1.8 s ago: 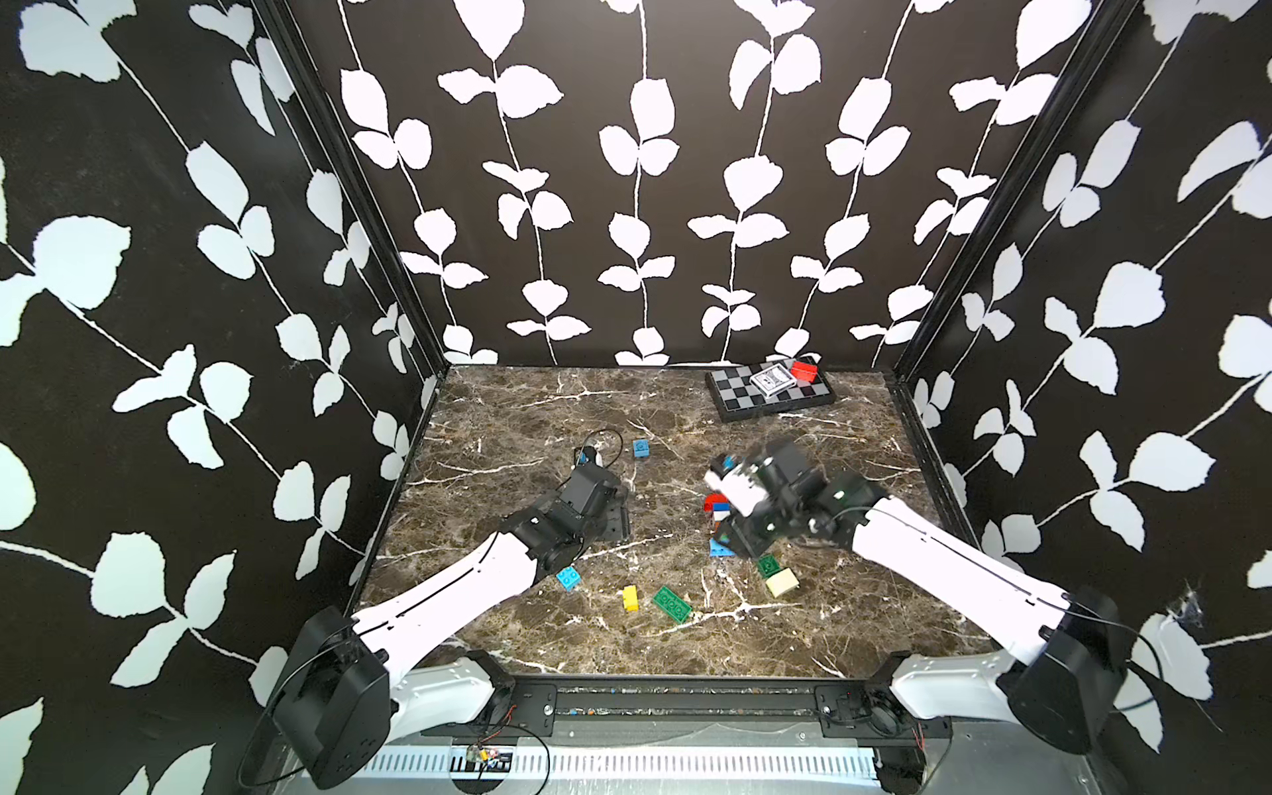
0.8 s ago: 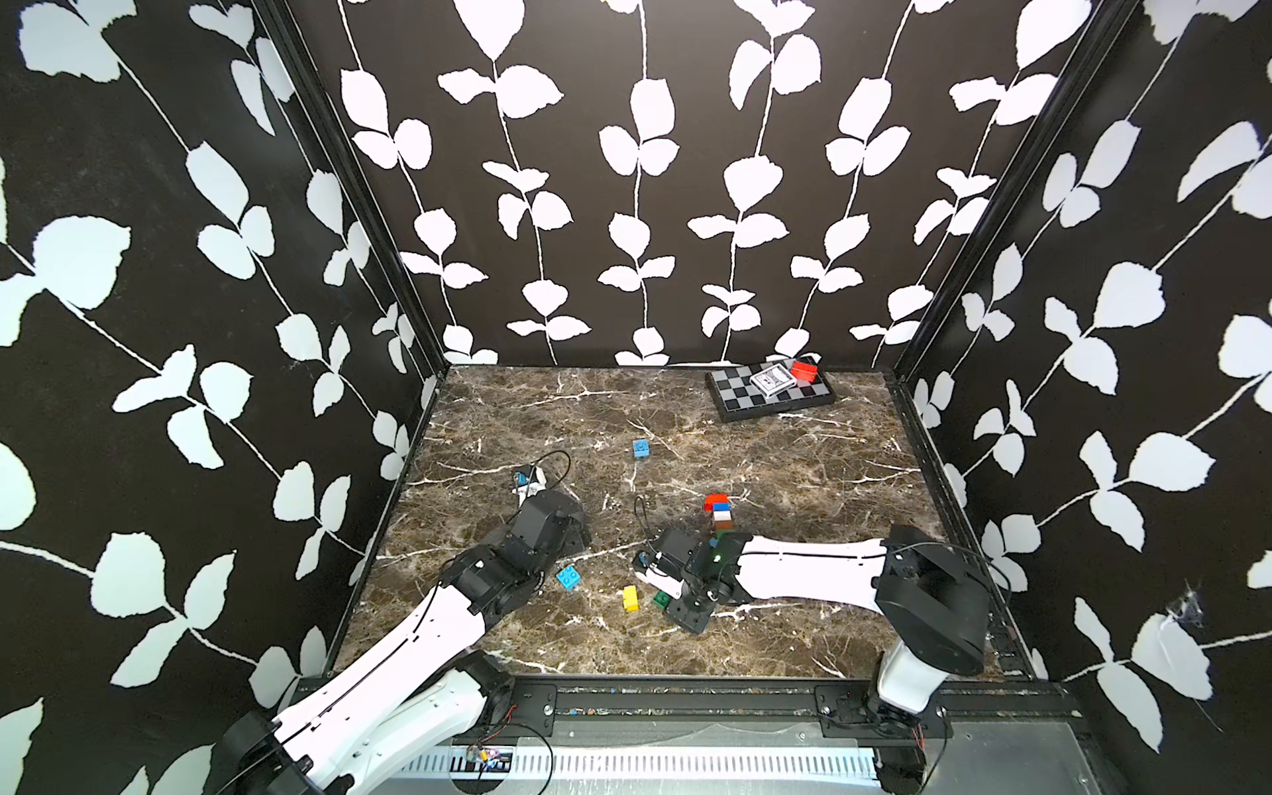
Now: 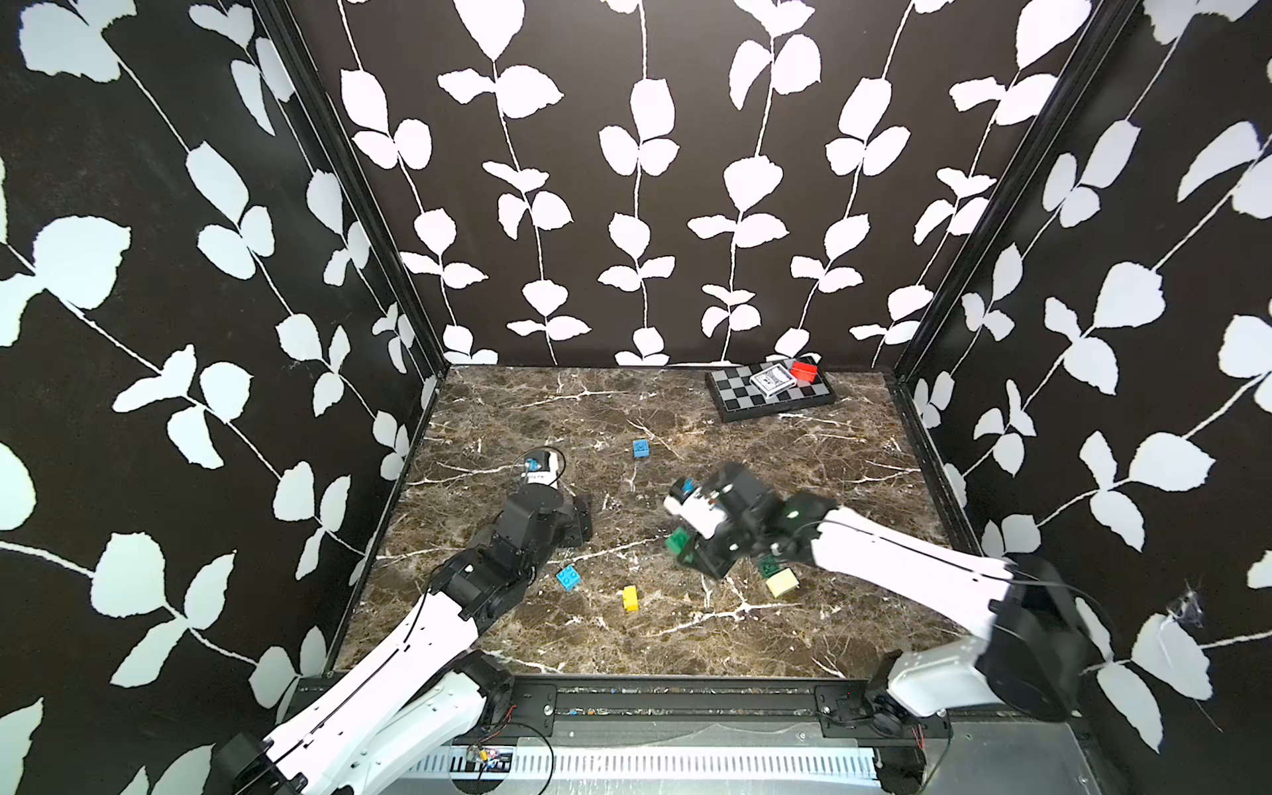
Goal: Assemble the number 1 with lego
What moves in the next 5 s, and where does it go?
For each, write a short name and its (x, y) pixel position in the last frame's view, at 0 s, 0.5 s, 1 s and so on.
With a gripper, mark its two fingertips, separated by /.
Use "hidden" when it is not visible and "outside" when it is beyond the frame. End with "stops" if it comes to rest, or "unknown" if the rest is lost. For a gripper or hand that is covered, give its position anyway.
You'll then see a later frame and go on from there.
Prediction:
long green lego brick: (684, 547) (706, 553) (702, 566) (698, 570) (694, 565) (697, 552) (702, 552) (706, 554) (711, 556) (689, 577) (672, 590)
robot's left gripper: (551, 500)/(589, 498) (651, 481)/(665, 527) (689, 527)/(682, 571) (688, 545)/(680, 570) (682, 552)/(676, 568) (686, 550)/(687, 563) (696, 559)/(700, 564) (703, 563)/(706, 567) (699, 562)/(704, 571) (592, 509)/(637, 529) (531, 518)/(585, 516)
robot's right gripper: (679, 563)/(689, 552) (704, 571)/(709, 562) (693, 569)/(696, 563) (688, 575)/(691, 570) (684, 569)/(689, 560) (737, 548)/(749, 521) (729, 587)/(718, 544) (712, 570)/(703, 547) (711, 568)/(705, 550) (699, 600)/(699, 581) (668, 599)/(669, 583)

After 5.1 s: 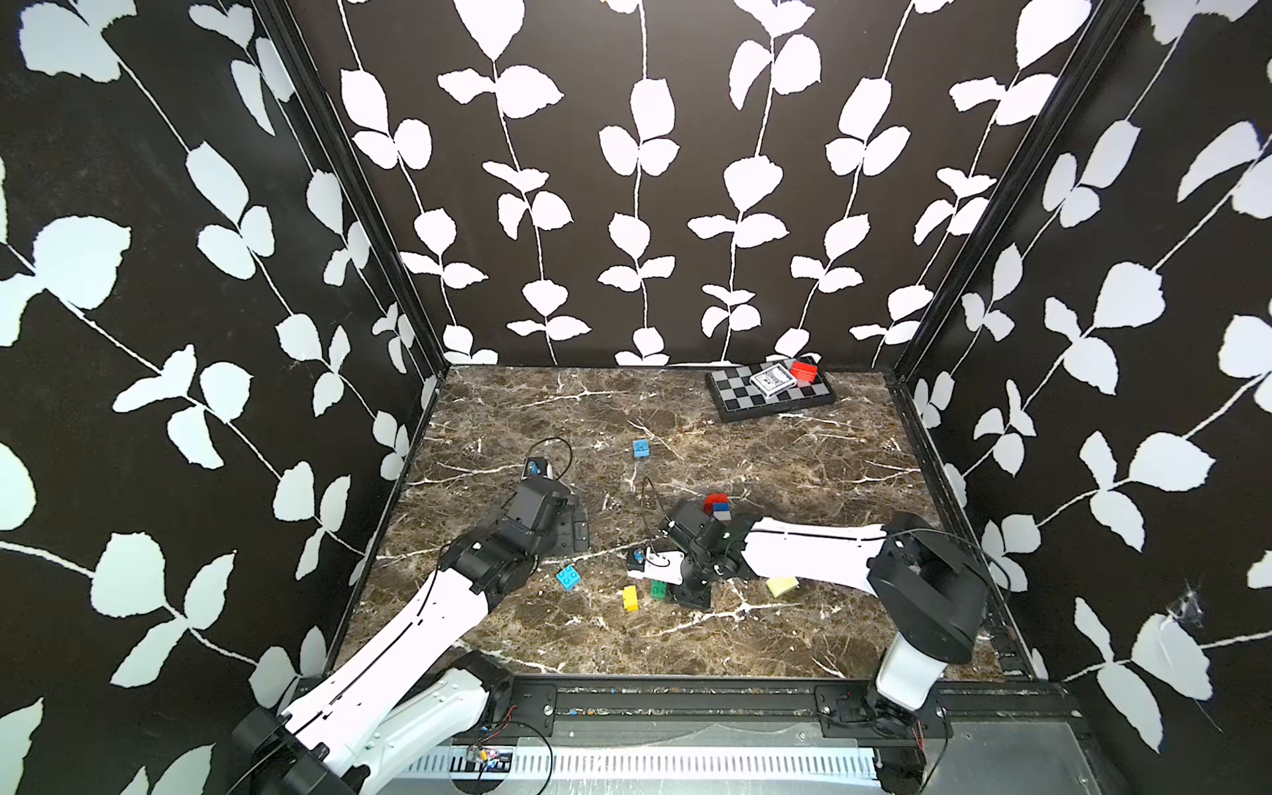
robot's left gripper: (526, 521)/(580, 518) (522, 531)/(576, 526) (538, 554)/(587, 546) (546, 570)/(584, 556) (550, 583)/(576, 566) (555, 582)/(571, 572) (577, 548)/(593, 545) (661, 534)/(668, 548) (677, 576)/(672, 592) stops
robot's right gripper: (668, 601)/(670, 585) (670, 603)/(672, 573) (702, 535)/(720, 515) (759, 511)/(777, 507) (761, 516)/(779, 512) (762, 520)/(780, 516) (776, 519)/(794, 517) (788, 522)/(805, 521) (799, 531)/(817, 530) stops

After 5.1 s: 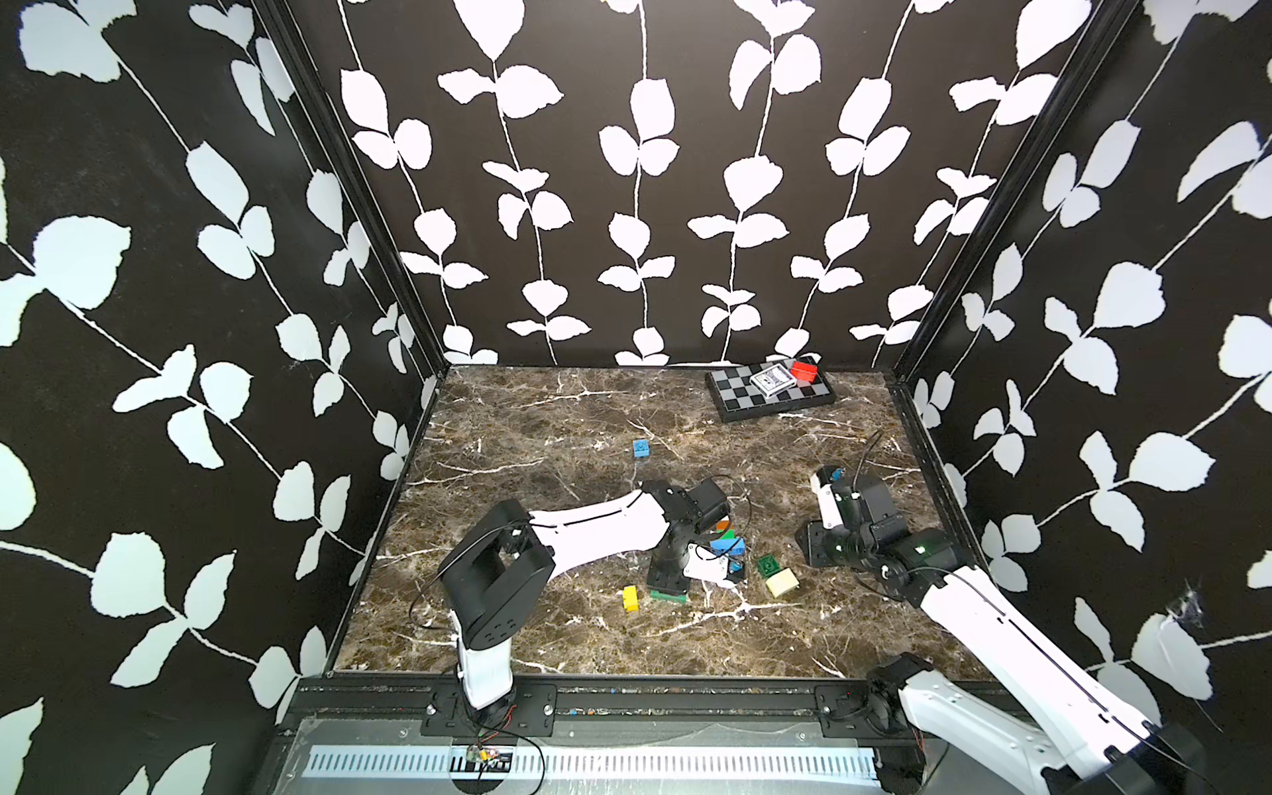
robot's left gripper: (679, 577)/(675, 593) (677, 578)/(674, 594) (676, 579)/(673, 595) (677, 583)/(675, 599) (679, 574)/(676, 614) (658, 509)/(683, 560) (563, 505)/(617, 508) (542, 535)/(594, 523) (536, 541)/(588, 525) (531, 550)/(582, 532) (525, 557)/(577, 537)
robot's right gripper: (798, 536)/(815, 535) (798, 535)/(815, 535) (798, 534)/(816, 534) (799, 534)/(816, 534) (800, 535)/(818, 535) (777, 542)/(792, 538) (686, 566)/(698, 551) (671, 582)/(681, 566) (672, 585)/(680, 570) (673, 586)/(679, 571) (663, 580)/(674, 559)

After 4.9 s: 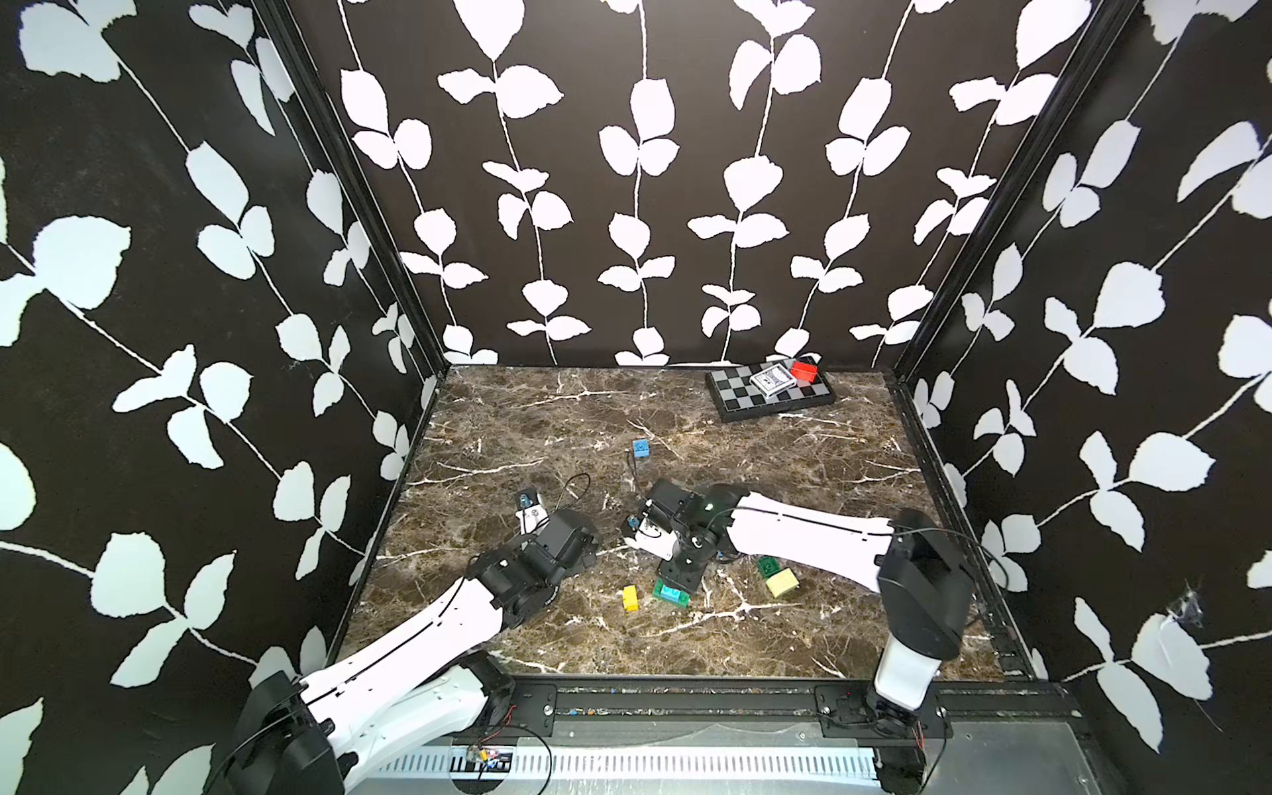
blue square lego brick: (640, 449) (640, 449) (640, 449) hidden hidden hidden hidden (693, 443) (712, 439) stops
robot's left gripper: (527, 555)/(579, 536) (531, 563)/(578, 548) (570, 508)/(617, 504) (611, 447)/(655, 449) (630, 446)/(659, 448) (633, 445)/(648, 445) (640, 455)/(654, 454) (692, 442)/(701, 438) (713, 437)/(717, 430) stops
robot's right gripper: (668, 586)/(678, 565) (676, 558)/(691, 546) (734, 516)/(755, 514) (768, 499)/(790, 498) (779, 503)/(800, 502) (779, 503)/(799, 502) (771, 492)/(790, 489) (732, 473)/(748, 455) (715, 473)/(728, 444) (709, 459)/(724, 428) (702, 447)/(713, 424)

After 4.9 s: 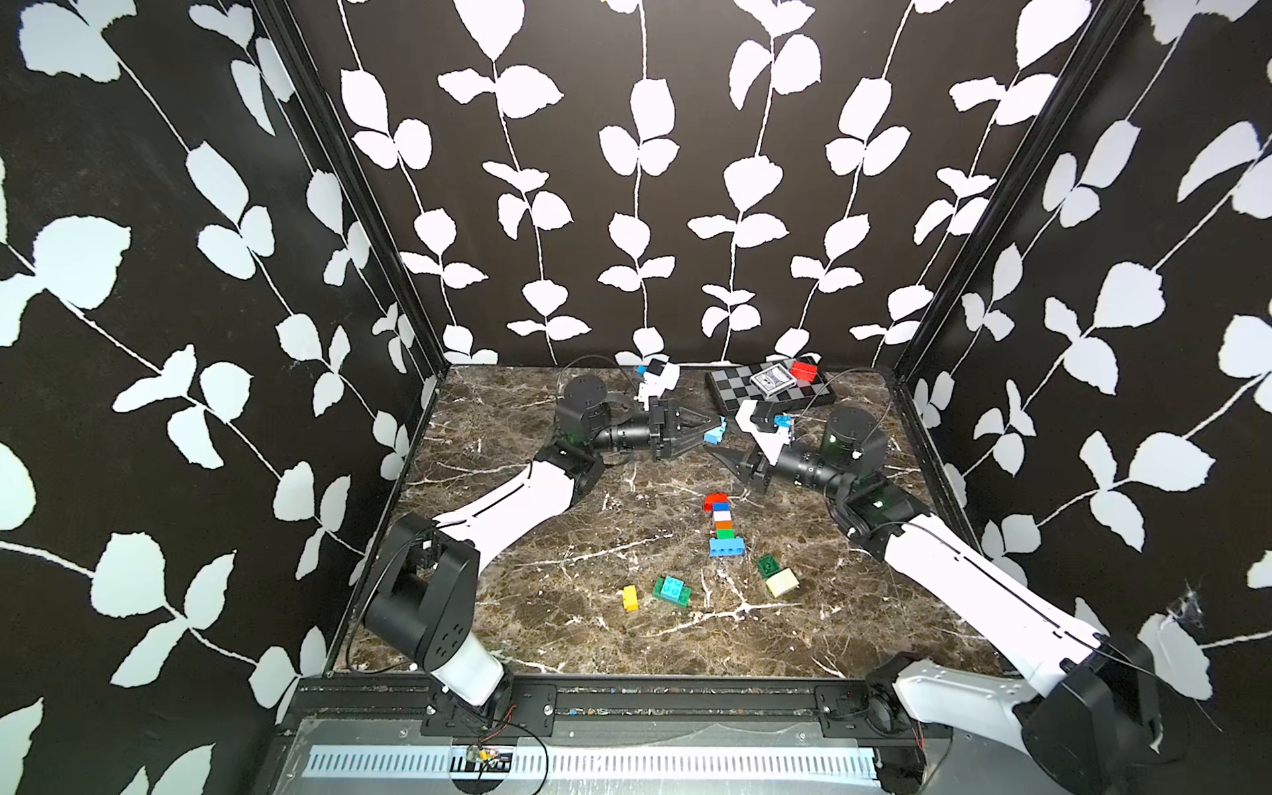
blue square lego brick: (713, 433) (713, 433) (711, 454) (705, 498) (702, 525) hidden hidden hidden hidden hidden hidden
robot's left gripper: (717, 430)/(719, 423) (718, 431)/(719, 423) (718, 431)/(720, 423) (657, 441)/(673, 429) (585, 481)/(605, 461) (516, 521)/(548, 500) (497, 536)/(529, 512) stops
robot's right gripper: (703, 448)/(714, 424) (701, 445)/(712, 423) (703, 441)/(711, 424) (706, 487)/(714, 472) (690, 549)/(696, 533) (682, 579)/(684, 562) (675, 591)/(677, 575) (675, 592)/(677, 575) (678, 596)/(681, 580) (676, 599)/(681, 579) (671, 607)/(682, 575)

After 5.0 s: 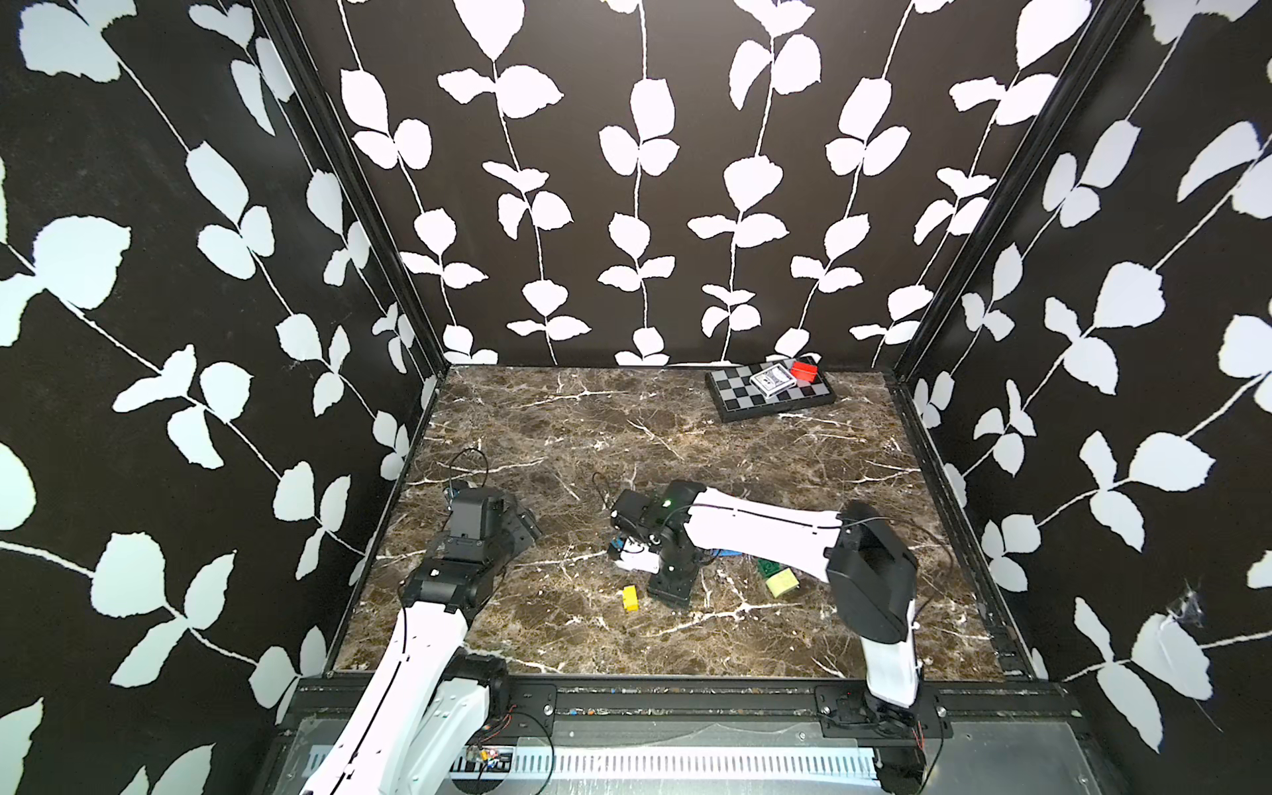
robot's left gripper: (498, 539)/(529, 515) (500, 540)/(532, 516) (500, 540)/(532, 517) (500, 540)/(532, 516) (500, 540)/(532, 516) (500, 540)/(532, 516) (501, 541)/(533, 517) (501, 534)/(534, 512) (505, 526)/(539, 506) (533, 526)/(568, 511) (573, 558)/(611, 548)
robot's right gripper: (671, 607)/(682, 575) (665, 597)/(677, 569) (667, 595)/(677, 572) (670, 592)/(677, 575) (670, 592)/(676, 578) (671, 593)/(677, 578) (673, 597)/(680, 582) (670, 597)/(678, 580) (657, 581)/(678, 547) (710, 507)/(741, 494) (733, 514)/(763, 509)

